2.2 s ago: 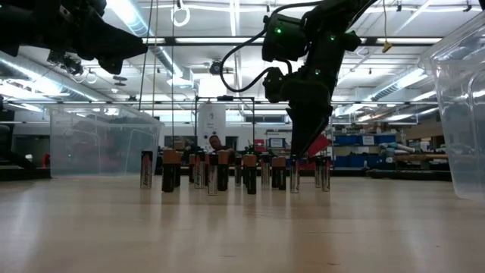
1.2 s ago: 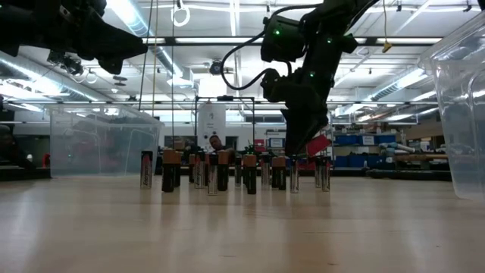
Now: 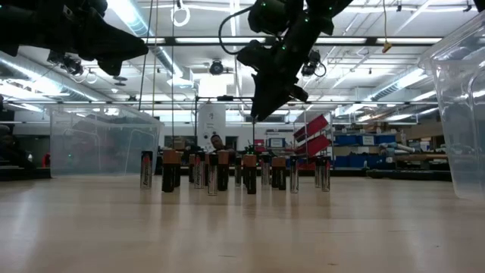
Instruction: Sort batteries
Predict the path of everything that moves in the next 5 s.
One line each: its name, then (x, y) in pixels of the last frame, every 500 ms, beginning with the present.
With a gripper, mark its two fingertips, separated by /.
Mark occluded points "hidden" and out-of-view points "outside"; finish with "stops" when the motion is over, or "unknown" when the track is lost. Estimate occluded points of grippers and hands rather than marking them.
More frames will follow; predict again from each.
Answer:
robot's right gripper: (253, 115)/(258, 118) (263, 120)/(268, 122) (264, 118)/(265, 119) (262, 126)/(262, 126) (266, 145)/(268, 145) (263, 151)/(265, 151) stops

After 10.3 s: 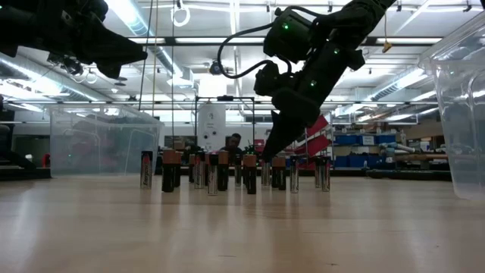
silver Energizer AA battery: (265, 170) (265, 170) (264, 158) (273, 103) (286, 42) hidden hidden hidden hidden hidden hidden
robot's left gripper: (146, 56)/(142, 51) (146, 56)/(142, 51) (147, 54)/(142, 49) (149, 44)/(144, 38) (150, 27)/(145, 21) (151, 17)/(147, 10) (151, 13)/(149, 6) (152, 18)/(150, 10) (151, 14)/(147, 5) (151, 16)/(148, 7) (152, 23)/(149, 16)
robot's right gripper: (263, 158)/(264, 158) (263, 158)/(264, 158) (260, 146)/(260, 146) (258, 94)/(258, 95) (302, 2)/(302, 5) outside outside outside (401, 21)/(400, 30) (316, 50)/(319, 57) (318, 120)/(322, 124)

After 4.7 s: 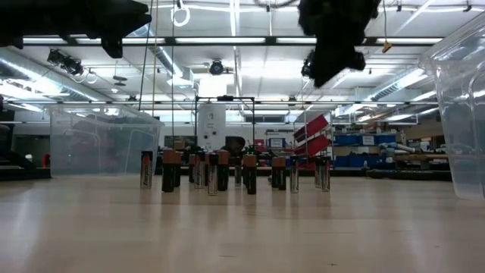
silver Energizer AA battery: (318, 172) (318, 172) (318, 172) (318, 172) (318, 172) (318, 172) (318, 172) (318, 172) (323, 174) (336, 180) (346, 185)
robot's left gripper: (151, 18)/(148, 10) (152, 24)/(150, 18) stops
robot's right gripper: (312, 81)/(316, 87) (319, 127)/(323, 132) (313, 137)/(319, 141) (312, 157)/(320, 159) (312, 165)/(320, 166) (313, 165)/(320, 166) (313, 165)/(319, 166) (312, 165)/(317, 166) (313, 165)/(317, 165) (317, 163)/(319, 163) (345, 156)/(341, 156)

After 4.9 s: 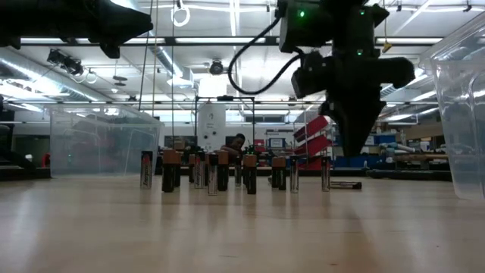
silver Energizer AA battery: (346, 185) (346, 185) (346, 185) (345, 185) (345, 185) (347, 181) (339, 155) (340, 81) hidden hidden hidden
robot's right gripper: (352, 157)/(349, 157) (337, 160)/(334, 159) (346, 180)/(341, 178) (351, 193)/(347, 191) (350, 194)/(349, 194) (347, 187)/(347, 186) (340, 162)/(340, 162) (332, 81)/(332, 81) outside outside outside

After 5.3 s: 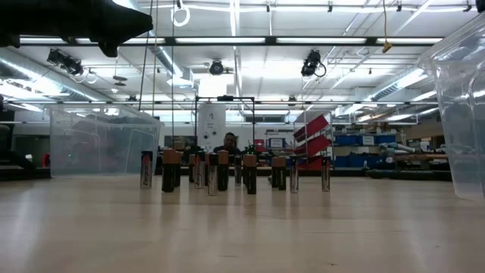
robot's left gripper: (153, 26)/(152, 21) (153, 26)/(152, 21) (153, 28)/(152, 22) (153, 30)/(152, 24) (153, 29)/(152, 25) (153, 34)/(153, 30) stops
robot's right gripper: outside outside outside (309, 48)/(309, 49) (313, 100)/(310, 103) (326, 128)/(319, 130) (330, 157)/(323, 156) (329, 167)/(322, 166) (325, 167)/(320, 166) (325, 168)/(325, 168) (332, 164)/(331, 164)

